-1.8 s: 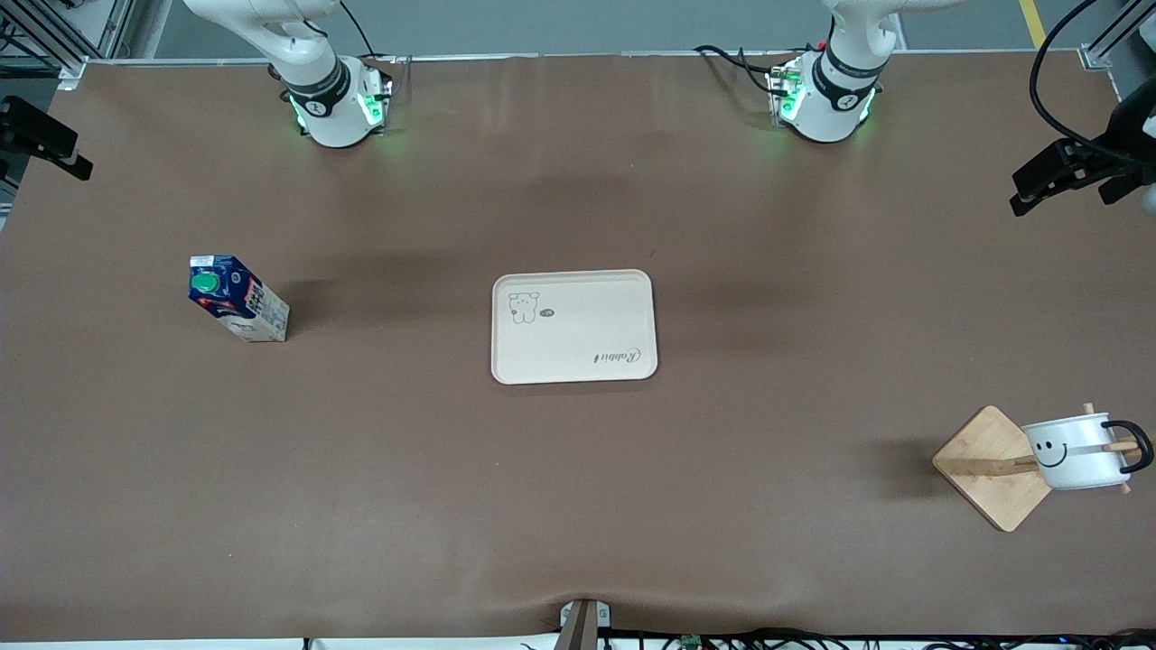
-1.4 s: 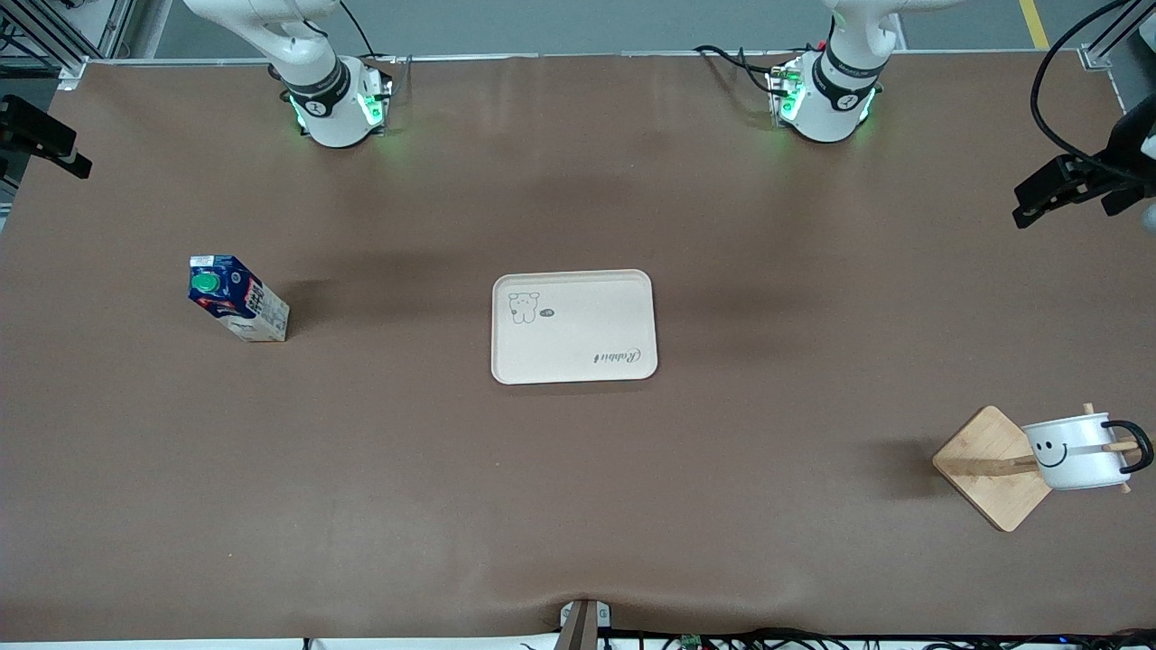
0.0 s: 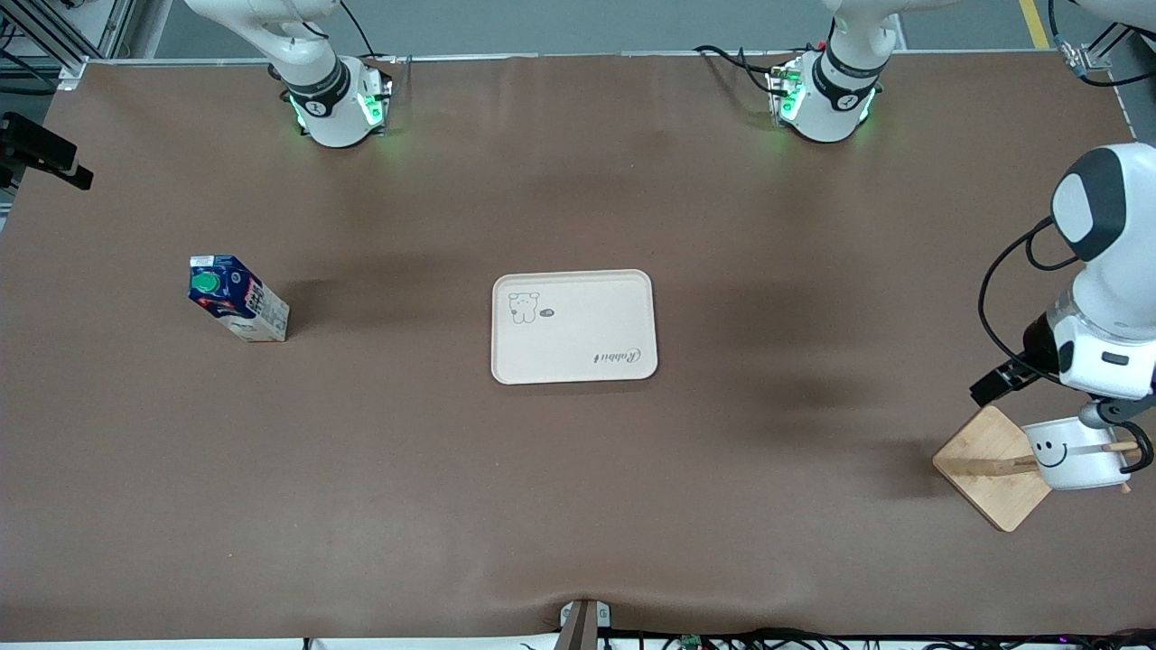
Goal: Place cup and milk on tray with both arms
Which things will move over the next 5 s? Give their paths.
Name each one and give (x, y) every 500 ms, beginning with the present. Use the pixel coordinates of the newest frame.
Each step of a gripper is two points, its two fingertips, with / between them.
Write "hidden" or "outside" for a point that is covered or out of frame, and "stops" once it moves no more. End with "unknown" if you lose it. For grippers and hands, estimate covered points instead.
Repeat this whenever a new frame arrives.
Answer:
white smiley mug: (1080, 451) (1080, 451) (1080, 451) (1080, 451) (1080, 451) (1080, 451) (1080, 451) (1084, 450) (1087, 450) (1091, 461) (1052, 465)
robot's left gripper: (981, 400)/(1032, 372) (989, 420)/(1029, 388) (1006, 429)/(1054, 398) (1011, 441)/(1056, 405) (999, 444)/(1045, 412) (1001, 445)/(1044, 417) (1019, 447)/(1053, 426) (1027, 447)/(1049, 433) (1030, 447)/(1037, 444) (1038, 455)/(1045, 453) (998, 459)/(1005, 457)
robot's right gripper: (12, 180)/(88, 182) (12, 180)/(87, 182) (14, 181)/(89, 183) (15, 183)/(90, 185) (19, 186)/(93, 188) (20, 187)/(95, 189) (26, 191)/(99, 193) (66, 224)/(134, 226) (77, 229)/(143, 232) stops

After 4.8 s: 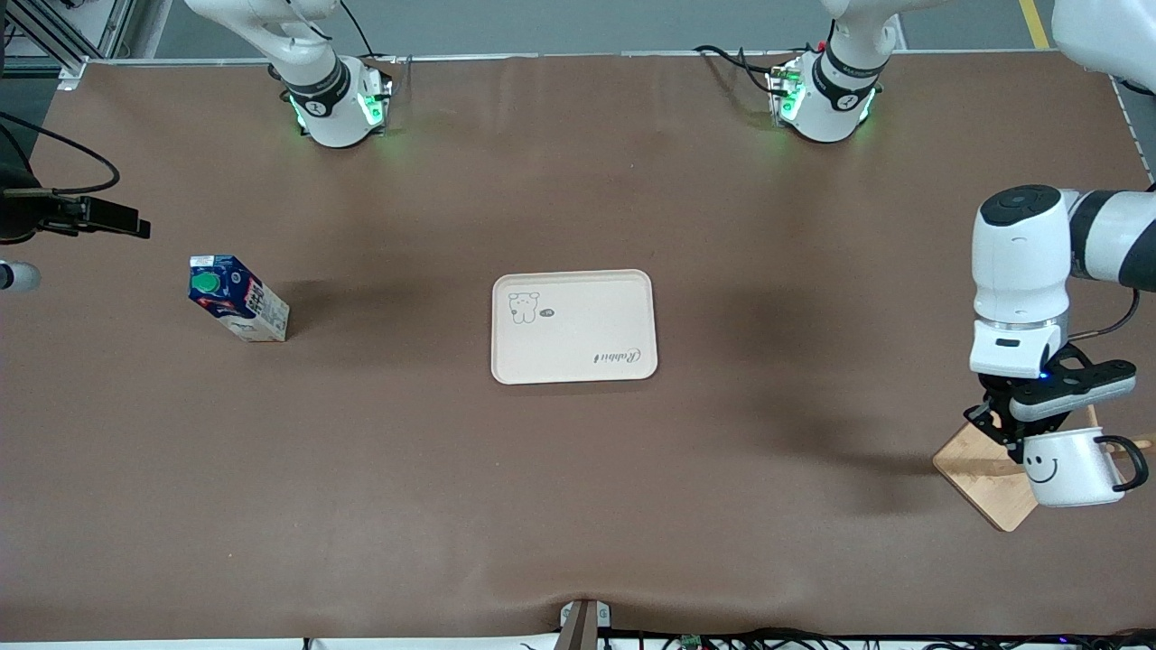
white smiley mug: (1075, 468) (1029, 462) (962, 446) (856, 400) (746, 343) (668, 305) (629, 285) (624, 284) stops
robot's left gripper: (1017, 459)/(1024, 457) (974, 454)/(982, 452) (912, 436)/(919, 434) (811, 388)/(818, 385) (709, 327)/(715, 325) (634, 297)/(640, 295) (600, 272)/(605, 271) (595, 265)/(600, 264) (592, 265)/(597, 264) (585, 275)/(610, 269) (590, 292)/(640, 279)
robot's right gripper: (79, 228)/(145, 230) (79, 227)/(145, 230) (80, 221)/(146, 225) (92, 220)/(155, 223) (121, 227)/(180, 230) (155, 243)/(207, 249) (173, 270)/(224, 276) (169, 273)/(222, 278) (170, 272)/(223, 276) (176, 273)/(228, 277) (195, 280)/(242, 283)

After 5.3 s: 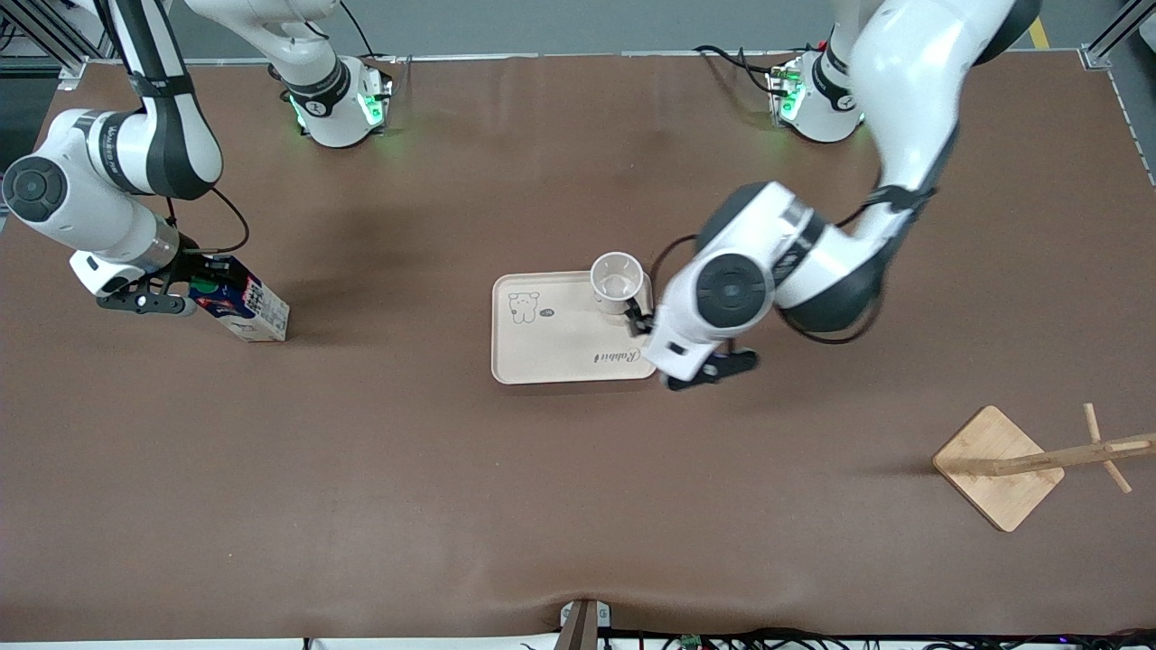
blue and white milk carton: (238, 298) (241, 280) (274, 252) (352, 253) (447, 284) (508, 298) stops
robot's left gripper: (654, 325)/(708, 310) (800, 355)/(863, 341) (933, 346)/(1006, 336) (985, 330)/(1065, 314) (991, 301)/(1075, 284) (975, 276)/(1061, 267) (992, 240)/(1077, 234) (970, 233)/(1052, 229) (967, 232)/(1049, 229) (960, 233)/(1041, 231) (943, 243)/(1024, 242)
robot's right gripper: (200, 281)/(240, 284) (206, 266)/(244, 268) (211, 233)/(255, 237) (318, 234)/(362, 239) (410, 268)/(451, 270) (489, 283)/(528, 285) (490, 292)/(528, 293) (488, 293)/(527, 294) (476, 291)/(530, 292) (425, 278)/(487, 281) (292, 254)/(361, 270)

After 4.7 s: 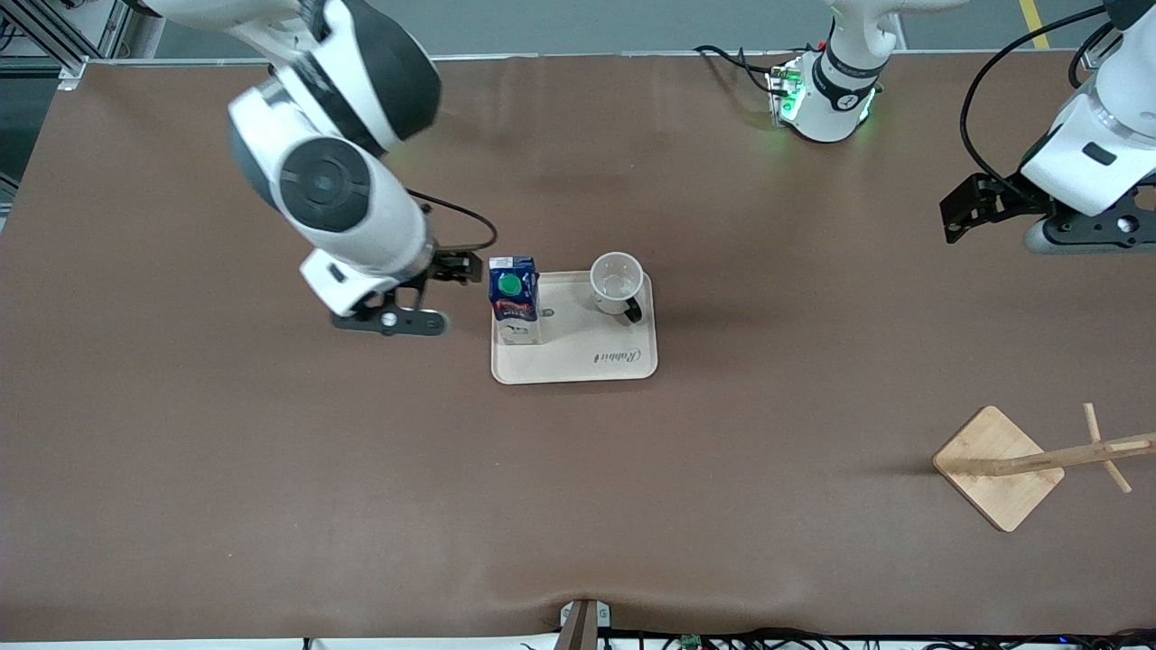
robot's right gripper: (394, 272)/(458, 277) (219, 247)/(288, 268) (104, 200)/(186, 213) (41, 177)/(123, 186) (8, 173)/(91, 173) outside/(77, 170) outside/(77, 168) outside/(72, 168) outside/(55, 168) outside/(35, 173) outside/(16, 174)

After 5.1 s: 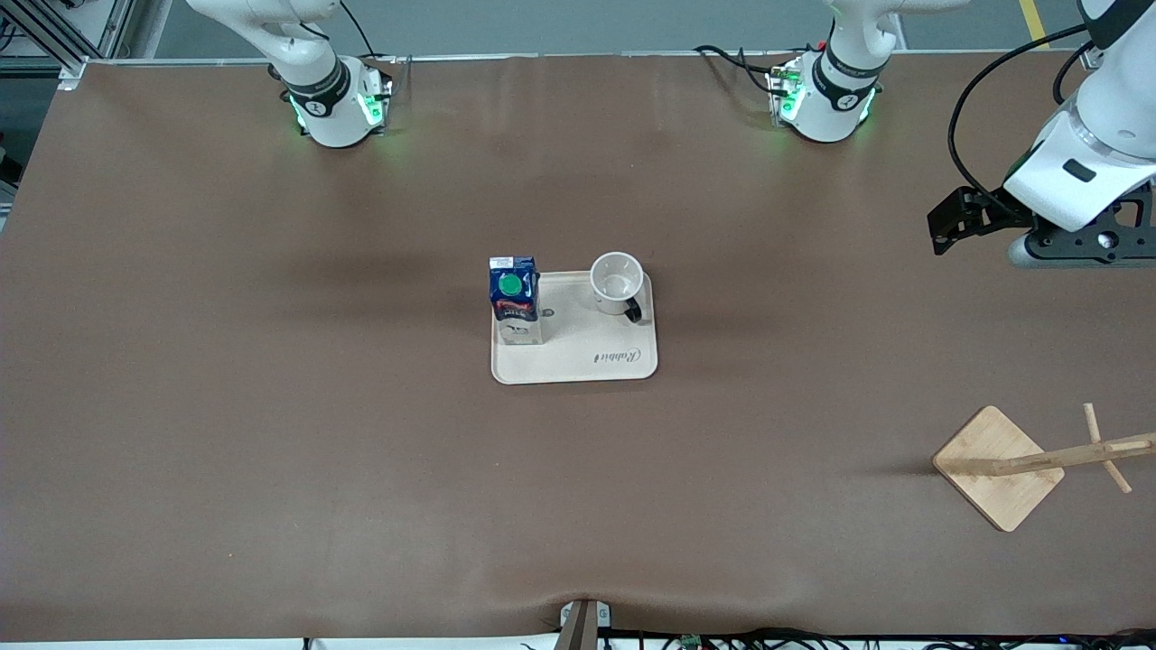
robot's right gripper: outside/(14, 175) outside/(37, 177) outside/(41, 179) outside/(49, 189) outside/(49, 191) outside/(52, 194) outside/(58, 200) outside/(67, 207) stops

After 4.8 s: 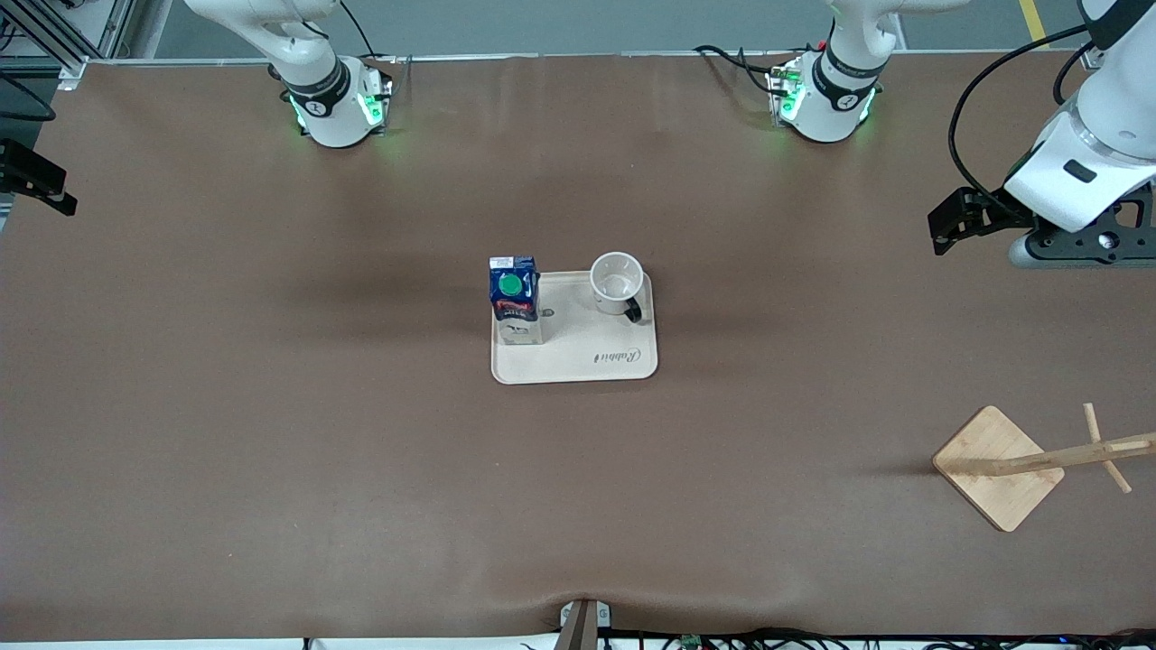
robot's left gripper: (939, 248)/(1019, 248) (939, 248)/(1019, 248) (938, 248)/(1018, 248) (938, 248)/(1017, 248) (937, 248)/(1017, 248) (937, 249)/(1016, 249) (942, 248)/(1022, 252) (943, 250)/(1023, 255) (941, 268)/(1021, 274) stops
robot's right gripper: outside/(70, 208) outside/(67, 210) outside/(65, 210) outside/(57, 210) outside/(58, 210) outside/(59, 211) outside/(58, 211) outside/(72, 211) (17, 218)/(95, 211) stops

